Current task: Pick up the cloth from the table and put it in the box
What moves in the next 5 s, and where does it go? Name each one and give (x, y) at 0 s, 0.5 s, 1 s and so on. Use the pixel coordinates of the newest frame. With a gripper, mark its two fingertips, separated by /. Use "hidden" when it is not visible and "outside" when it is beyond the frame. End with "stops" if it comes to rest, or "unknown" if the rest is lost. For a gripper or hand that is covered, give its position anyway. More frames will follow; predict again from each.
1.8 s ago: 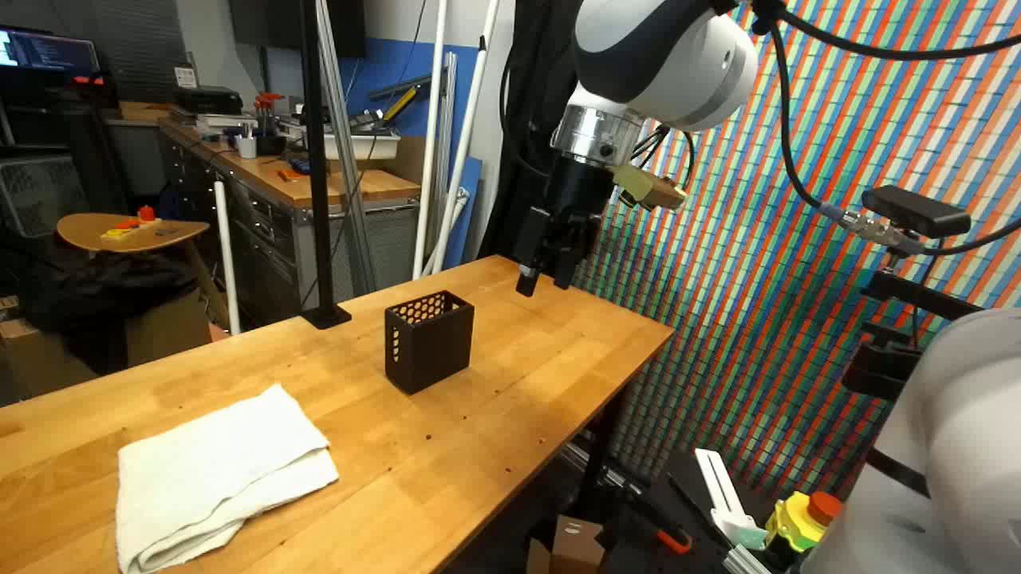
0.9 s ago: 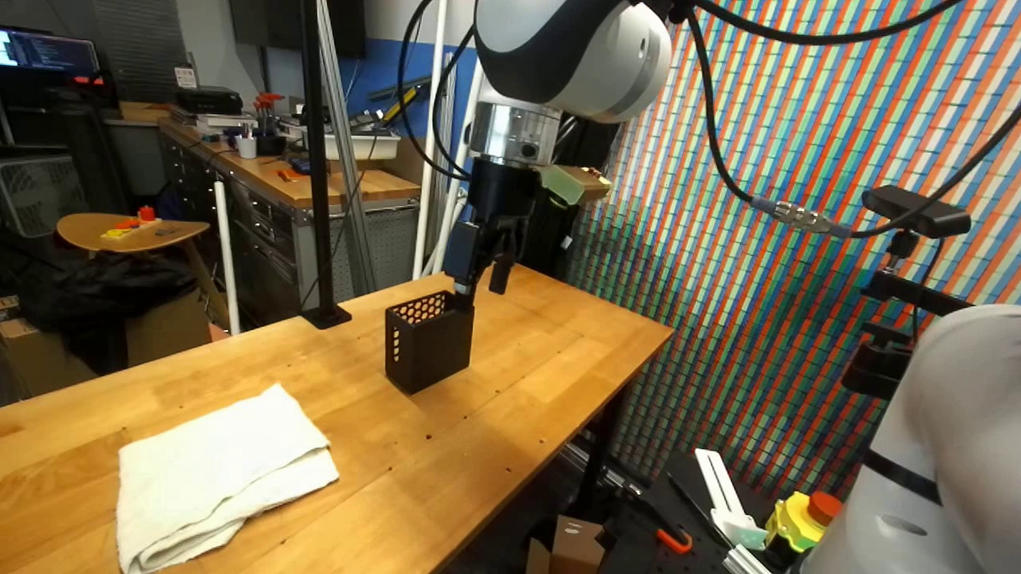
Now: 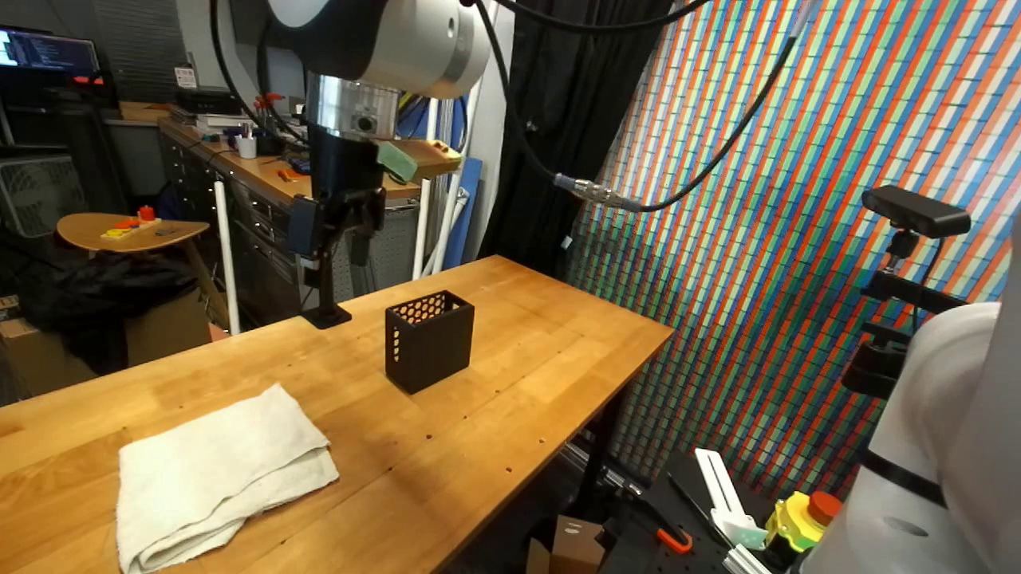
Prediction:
white cloth: (220, 474) (220, 474) (220, 474) (220, 474) (216, 479) (211, 485) (208, 489) (231, 466) (307, 398) (376, 342) (408, 323)
gripper: (358, 262)/(318, 284) (279, 273)/(226, 296) (232, 326)/(171, 359) (236, 386)/(179, 424) (244, 431)/(191, 472) (232, 460)/(190, 493) (201, 480)/(191, 488) (205, 457)/(205, 457) (294, 375)/(294, 375) (391, 290)/(391, 290) (452, 265)/(452, 265)

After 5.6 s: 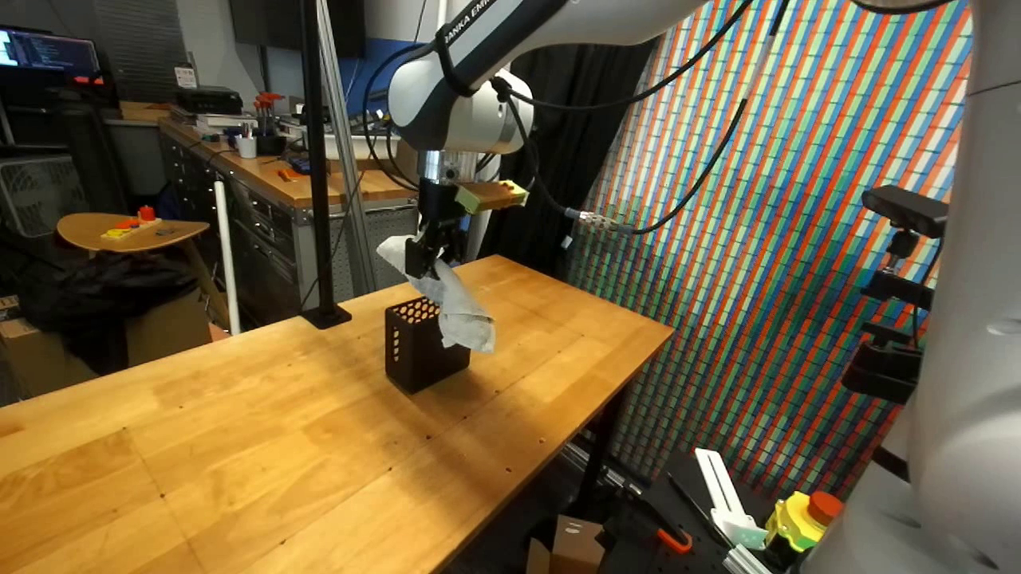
gripper: (437, 286)/(437, 286) (439, 307)/(439, 307) (427, 307)/(427, 307) (405, 316)/(405, 316) (423, 320)/(423, 320) (427, 328)/(427, 328) (434, 317)/(423, 320) (444, 291)/(427, 298) (444, 276)/(439, 279) (432, 274)/(431, 274) (433, 286)/(432, 286)

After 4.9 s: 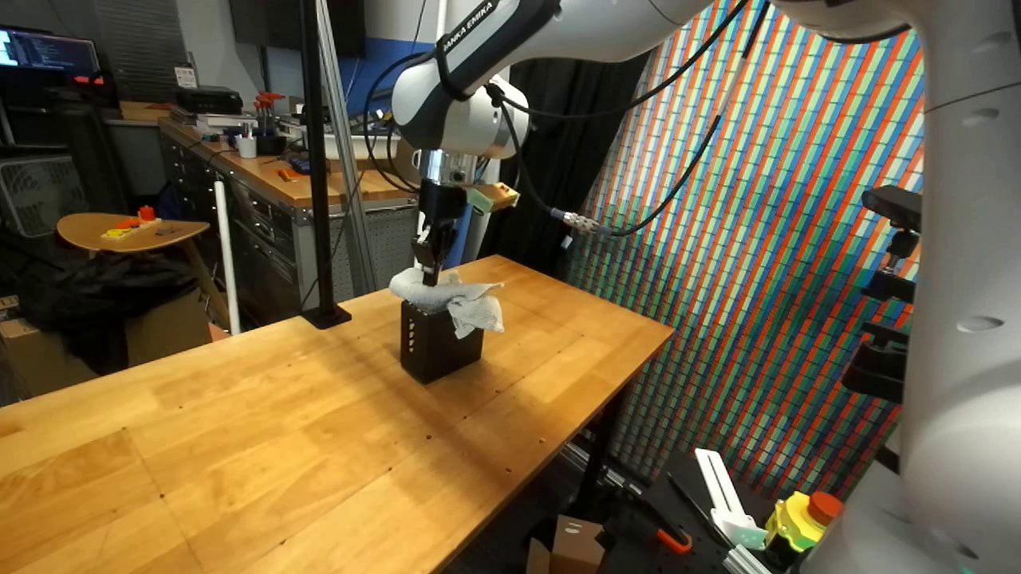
white cloth: (451, 298) (455, 302) (458, 306) (461, 309) (463, 320) stops
black perforated box: (442, 335) (446, 334) (449, 333) (453, 332) (461, 333) stops
gripper: (432, 283)/(432, 283) (434, 299)/(434, 299) (441, 320)/(441, 320) (446, 332)/(446, 333) (452, 347)/(452, 347) (455, 325)/(455, 325) (477, 288)/(476, 288) (508, 280)/(508, 280) (509, 288)/(509, 288) (501, 291)/(501, 291) (497, 292)/(496, 292)

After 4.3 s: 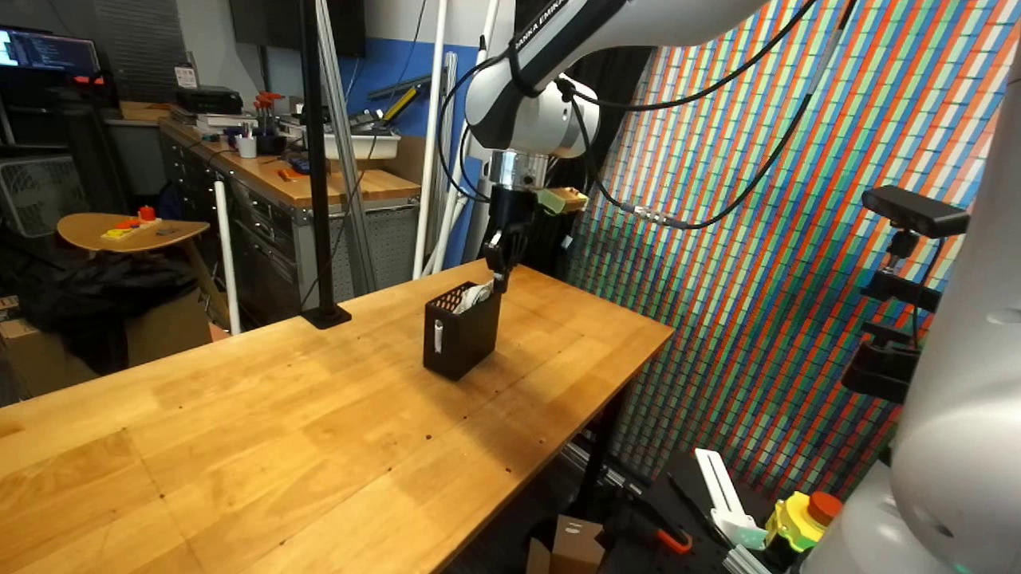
gripper: (502, 291)/(502, 291) (499, 292)/(499, 292) (488, 287)/(487, 287) (481, 292)/(480, 292) (478, 302)/(478, 302) (462, 318)/(462, 318) (456, 343)/(456, 343) (458, 345)/(458, 345) (462, 335)/(462, 335) (462, 310)/(462, 310) (458, 297)/(458, 297)

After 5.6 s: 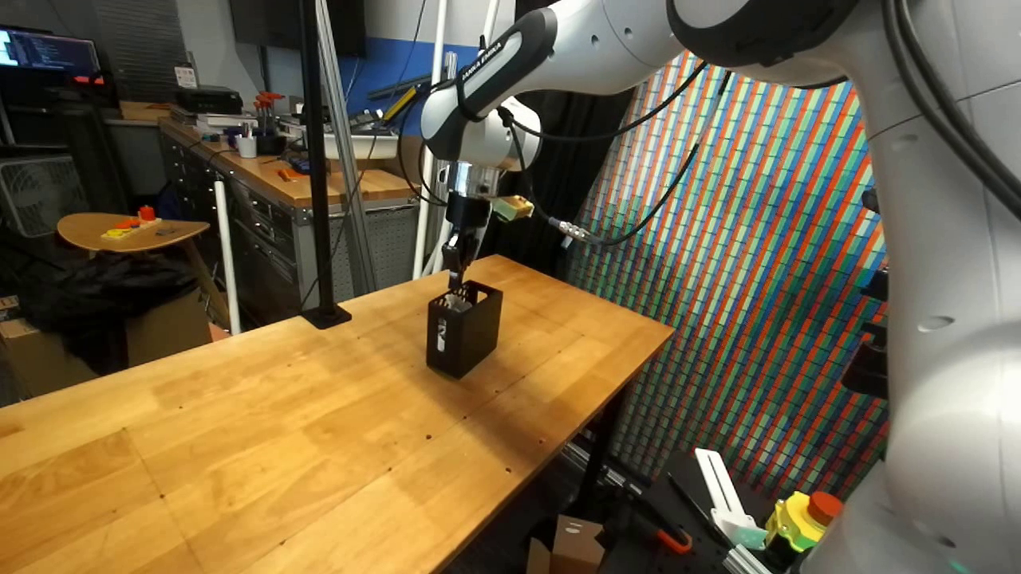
gripper: (458, 288)/(457, 289) (453, 290)/(453, 290) (446, 291)/(446, 291) (446, 285)/(446, 285) (445, 294)/(444, 294) (448, 306)/(448, 306) (449, 307)/(449, 307) (451, 305)/(451, 305) (454, 311)/(453, 311) (456, 330)/(456, 330) (457, 335)/(457, 335)

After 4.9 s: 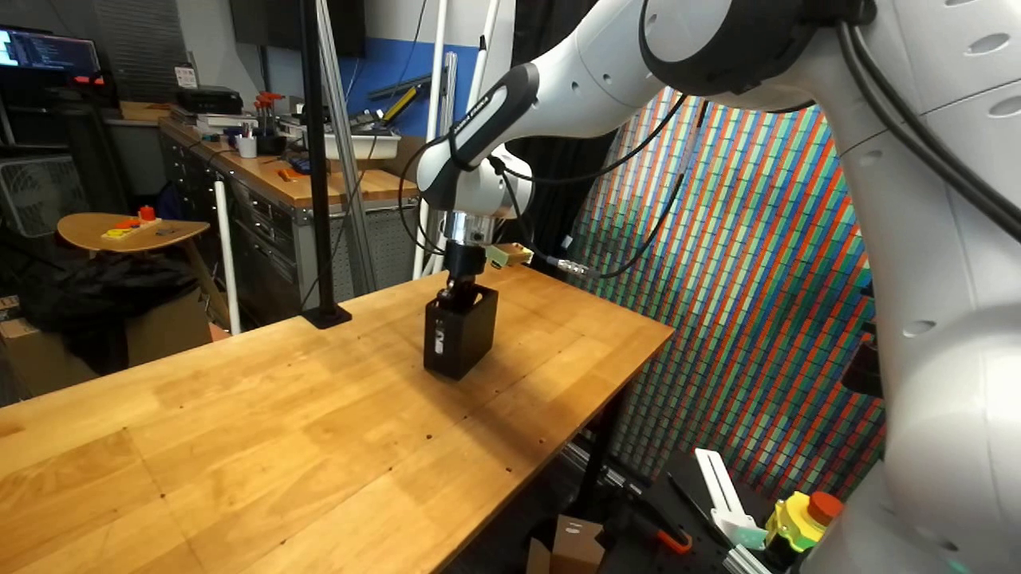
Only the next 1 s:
gripper: (456, 335)/(456, 335) (458, 322)/(458, 322) (460, 266)/(458, 267)

